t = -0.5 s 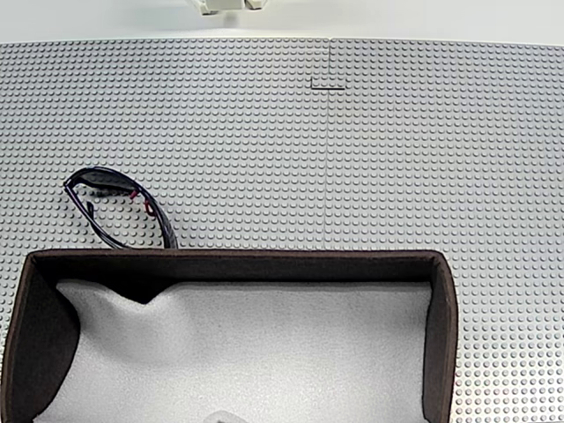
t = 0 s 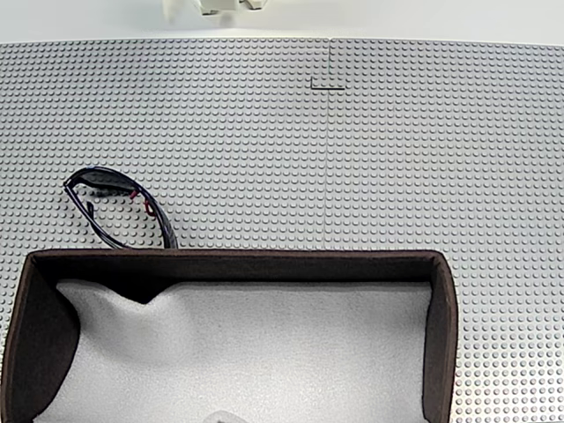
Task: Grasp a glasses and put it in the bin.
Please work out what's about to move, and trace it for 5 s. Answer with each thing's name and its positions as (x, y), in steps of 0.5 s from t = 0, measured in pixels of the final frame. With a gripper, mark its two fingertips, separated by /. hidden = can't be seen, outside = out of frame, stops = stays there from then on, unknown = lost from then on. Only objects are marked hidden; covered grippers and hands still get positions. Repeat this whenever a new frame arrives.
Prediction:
black sunglasses with pink trim: (125, 210) (125, 210) (125, 210) (125, 211) (124, 212) (119, 195) (108, 151) (128, 148) (138, 213) (135, 219) (133, 216)
white robot gripper: outside outside (97, 121)/(100, 117) (96, 147)/(100, 140) (96, 180)/(100, 168) (91, 176)/(96, 166) (81, 119)/(84, 120) (86, 118)/(85, 119) (96, 187)/(97, 186) (101, 236)/(105, 232) (113, 230)/(113, 232)

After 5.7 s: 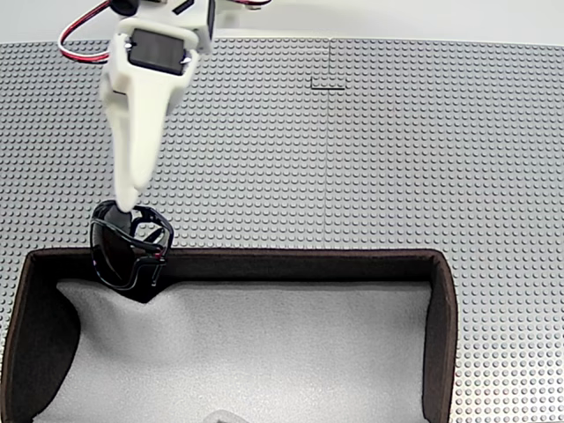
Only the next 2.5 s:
black sunglasses with pink trim: (130, 244) (130, 244) (130, 244) (121, 299) (123, 306) (141, 278)
brown fabric bin with white lining: (229, 350) (229, 350) (229, 350) (235, 390) (235, 395) (234, 388)
white robot gripper: (137, 189)/(125, 211) (110, 154)/(113, 157) (115, 145)/(120, 148) (129, 272)/(134, 267) (118, 296)/(122, 297) (105, 237)/(109, 245)

